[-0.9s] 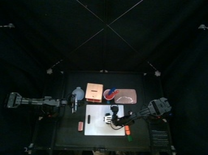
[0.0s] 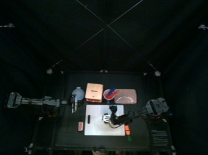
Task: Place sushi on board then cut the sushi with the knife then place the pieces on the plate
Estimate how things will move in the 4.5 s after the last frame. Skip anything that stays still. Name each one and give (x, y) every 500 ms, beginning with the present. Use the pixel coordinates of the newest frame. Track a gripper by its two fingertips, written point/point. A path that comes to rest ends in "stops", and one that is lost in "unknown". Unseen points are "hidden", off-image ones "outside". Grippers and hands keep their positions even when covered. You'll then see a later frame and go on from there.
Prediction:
robot's right gripper: (103, 118)/(109, 119) (102, 117)/(107, 115) (103, 114)/(108, 110) (113, 98)/(118, 94) (120, 89)/(124, 85) (118, 85)/(122, 82) (117, 87)/(121, 84) (115, 90)/(119, 87) (114, 92)/(117, 89) (113, 93)/(116, 91)

